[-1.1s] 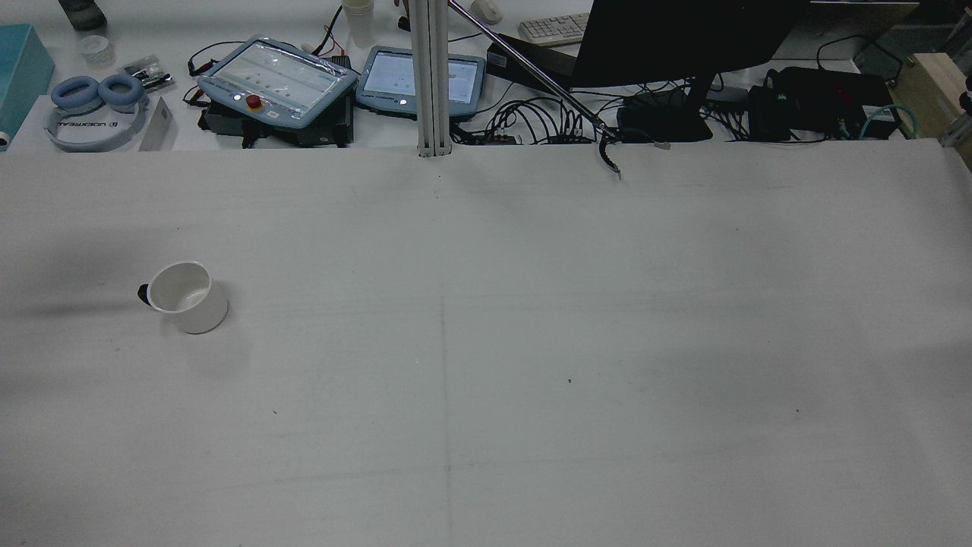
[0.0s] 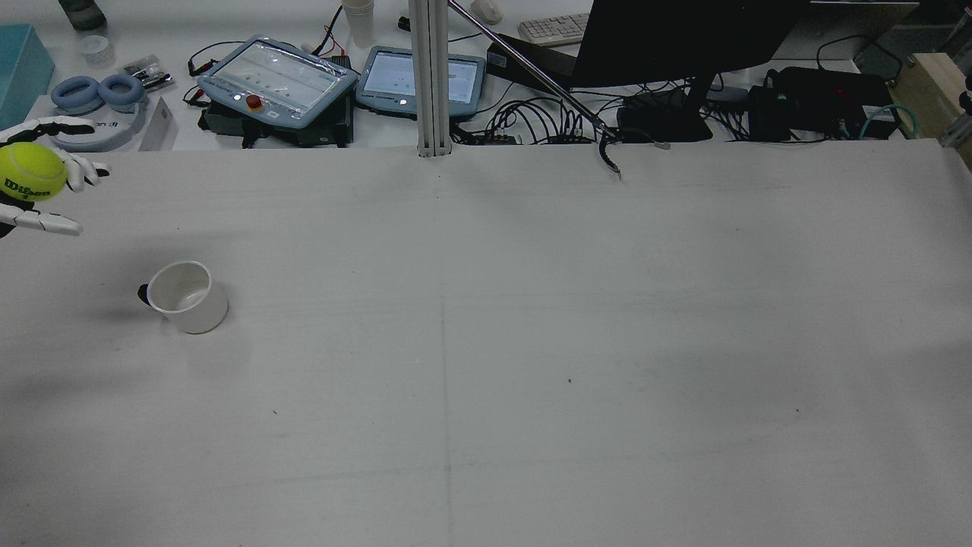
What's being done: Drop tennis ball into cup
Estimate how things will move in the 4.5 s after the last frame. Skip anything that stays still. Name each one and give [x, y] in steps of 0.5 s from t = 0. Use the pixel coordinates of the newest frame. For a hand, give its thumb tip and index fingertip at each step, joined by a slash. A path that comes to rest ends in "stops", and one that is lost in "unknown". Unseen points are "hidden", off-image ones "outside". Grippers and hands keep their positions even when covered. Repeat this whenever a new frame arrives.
yellow tennis ball: [29, 172] [61, 192] [93, 211] [127, 227] [151, 239] [159, 245] [171, 258] [175, 273] [179, 290] [182, 308]
robot hand: [79, 229]/[93, 129] [107, 250]/[123, 150] [135, 268]/[153, 169] [166, 281]/[184, 186] [189, 290]/[205, 198] [196, 295]/[212, 203] [203, 302]/[222, 211] [166, 274]/[191, 181] [110, 228]/[142, 134] [53, 182]/[92, 88]

